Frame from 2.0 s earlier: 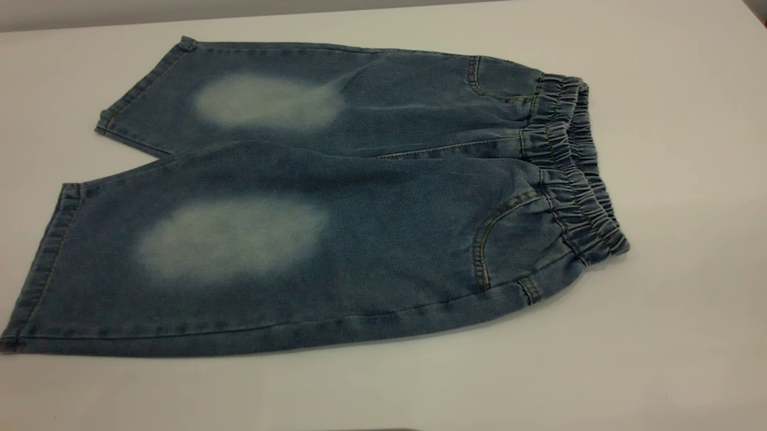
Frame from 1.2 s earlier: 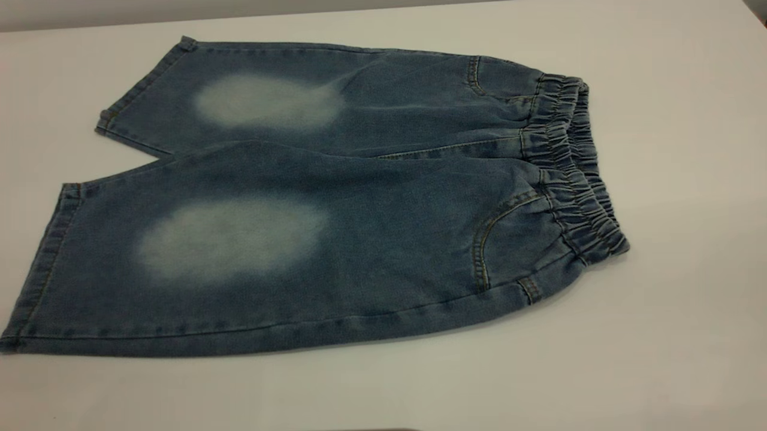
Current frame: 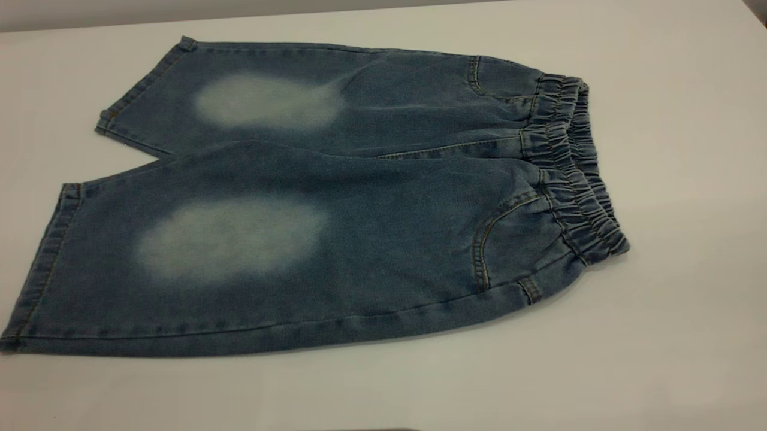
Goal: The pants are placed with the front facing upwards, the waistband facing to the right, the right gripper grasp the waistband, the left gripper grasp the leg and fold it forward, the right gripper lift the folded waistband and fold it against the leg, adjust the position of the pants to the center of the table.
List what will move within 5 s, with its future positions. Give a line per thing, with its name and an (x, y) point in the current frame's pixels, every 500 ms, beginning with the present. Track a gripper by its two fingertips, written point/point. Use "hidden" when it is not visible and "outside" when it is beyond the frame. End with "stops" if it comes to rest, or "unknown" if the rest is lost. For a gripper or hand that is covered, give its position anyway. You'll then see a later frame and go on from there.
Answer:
robot's left gripper: outside outside outside outside/(20, 117) outside/(30, 74) outside/(30, 75) outside/(31, 75) outside/(33, 74) outside/(32, 85) outside/(5, 273) outside/(28, 335)
robot's right gripper: outside outside outside (649, 171)/(698, 204) (590, 202)/(632, 232) (585, 216)/(624, 244) (582, 223)/(621, 252) (564, 209)/(599, 238) (565, 215)/(586, 233) (574, 222)/(577, 224) (570, 212)/(574, 215)

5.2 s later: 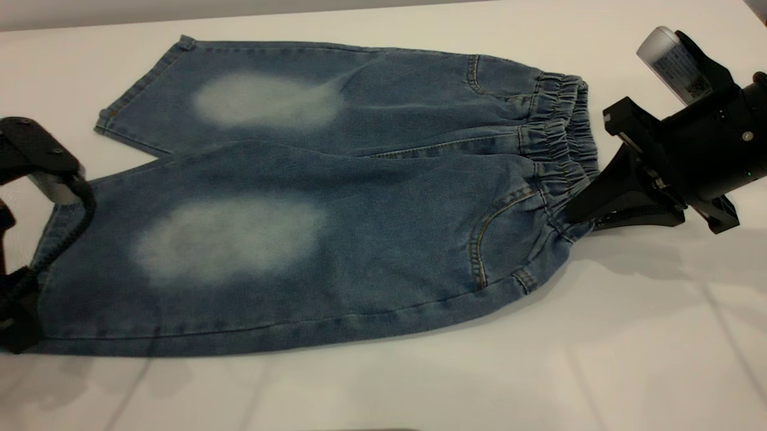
blue denim pants: (314, 201) (314, 201) (314, 200) (315, 199) (324, 186) (330, 163) (353, 158) (377, 156) (404, 158) (431, 159) (437, 156)
robot's left gripper: (13, 297)/(42, 331) (35, 327)/(59, 361) (46, 333)/(56, 347) (27, 300)/(31, 303) outside outside (94, 6)/(98, 8) (154, 4)/(157, 6) (229, 40)/(232, 42) (242, 38)/(248, 41) (234, 29)/(265, 40)
robot's right gripper: (570, 212)/(573, 214) (569, 211)/(572, 214) (566, 209)/(570, 212) (565, 205)/(568, 208) (624, 242)/(628, 246) (627, 184)/(631, 189) (590, 141)/(592, 147) (582, 119)/(584, 125) (641, 124)/(642, 130) (650, 131)/(651, 138) (649, 117)/(658, 152)

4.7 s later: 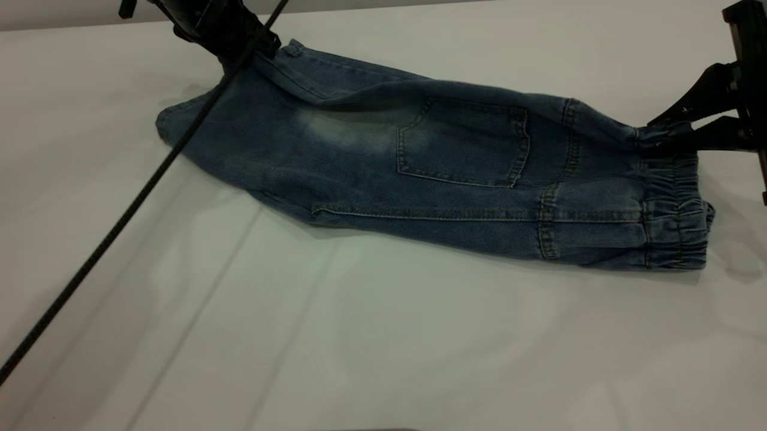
blue denim pants: (439, 159) (436, 155) (436, 154) (436, 154) (436, 154) (437, 154) (433, 151) (426, 149) (419, 146) (413, 136) (413, 124)
robot's left gripper: (243, 38)/(257, 44) (227, 29)/(259, 41) outside/(221, 2) outside/(226, 9) outside/(226, 10) outside/(226, 10) outside/(225, 11) (223, 3)/(254, 18) (335, 67)/(364, 81) (431, 148)/(458, 167) (441, 83)/(470, 99)
robot's right gripper: (650, 129)/(652, 140) (640, 108)/(655, 151) (589, 69)/(601, 127) (620, 240)/(651, 294) (637, 206)/(677, 271) (643, 181)/(677, 238) (658, 193)/(695, 248) (661, 176)/(691, 221) (670, 190)/(673, 194) (607, 58)/(609, 64) outside

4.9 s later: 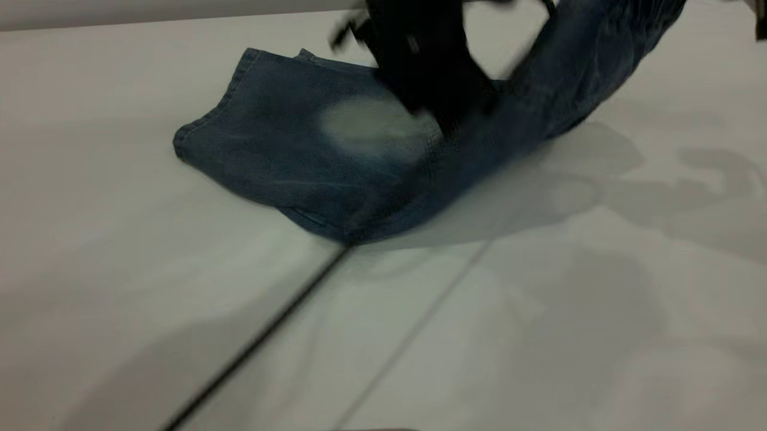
blue denim pants: (413, 126) (413, 114) (413, 111) (408, 118) (398, 129) (377, 135) (360, 143) (355, 146) stops
robot's left gripper: (454, 116)/(482, 133) (298, 39)/(326, 55) (332, 139)/(357, 150) (378, 134)/(404, 141) outside outside outside outside outside outside outside
robot's right gripper: outside outside outside outside outside outside outside outside/(278, 3) (200, 24)/(261, 39) (243, 9)/(310, 24) (220, 111)/(272, 139)

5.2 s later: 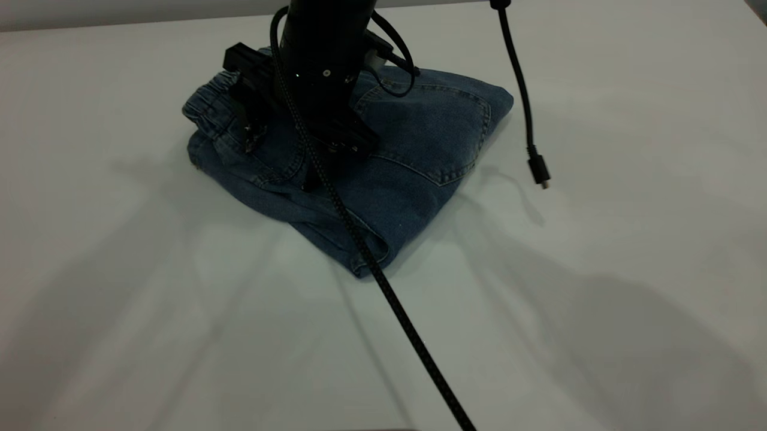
blue denim pants: (351, 151) (352, 150) (353, 150) (352, 150) (353, 150) (347, 157) (338, 167) (330, 175) (336, 168) (341, 163) (342, 163)
robot's right gripper: (248, 157)/(293, 185) (242, 124)/(280, 150) (288, 91)/(326, 112) (200, 105)/(243, 132) (230, 93)/(271, 119) (282, 102)/(317, 127) (277, 152)/(312, 170) (268, 189)/(310, 193) (287, 186)/(327, 180) (279, 121)/(321, 113) outside

